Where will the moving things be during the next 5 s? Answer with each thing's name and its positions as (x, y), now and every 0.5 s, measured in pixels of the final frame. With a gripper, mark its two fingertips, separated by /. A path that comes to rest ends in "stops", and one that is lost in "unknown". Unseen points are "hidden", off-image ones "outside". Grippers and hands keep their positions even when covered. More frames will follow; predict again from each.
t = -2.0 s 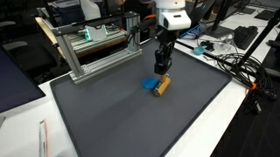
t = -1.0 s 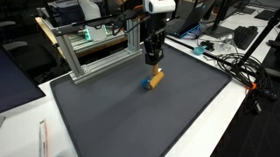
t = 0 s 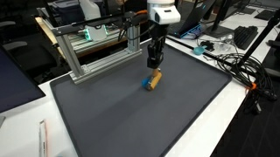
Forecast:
wooden roller with handle: (154, 78) (155, 79) (155, 79) (153, 78) (152, 78) (149, 77) (144, 74) (138, 71) (133, 59) (131, 47) (130, 39)
gripper: (154, 64)/(158, 59) (155, 64)/(159, 59) (156, 64)/(159, 60) (154, 64)/(157, 59) (152, 64)/(156, 59) (151, 63)/(155, 58) (148, 63)/(151, 58) (138, 61)/(144, 56) (127, 42)/(135, 39) (125, 28)/(133, 26) (125, 20)/(133, 19)

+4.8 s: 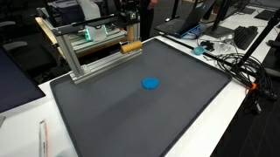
wooden roller with handle: (131, 41) (128, 37) (124, 35) (122, 31) (122, 31) (122, 31) stops
gripper: (125, 22)/(133, 20) (122, 19)/(130, 18) (119, 18)/(126, 17) (117, 14)/(124, 13) (118, 16)/(125, 14) (117, 16)/(124, 14) (114, 15)/(122, 14) (111, 14)/(125, 11) (110, 11)/(125, 9) (110, 3)/(125, 2) outside

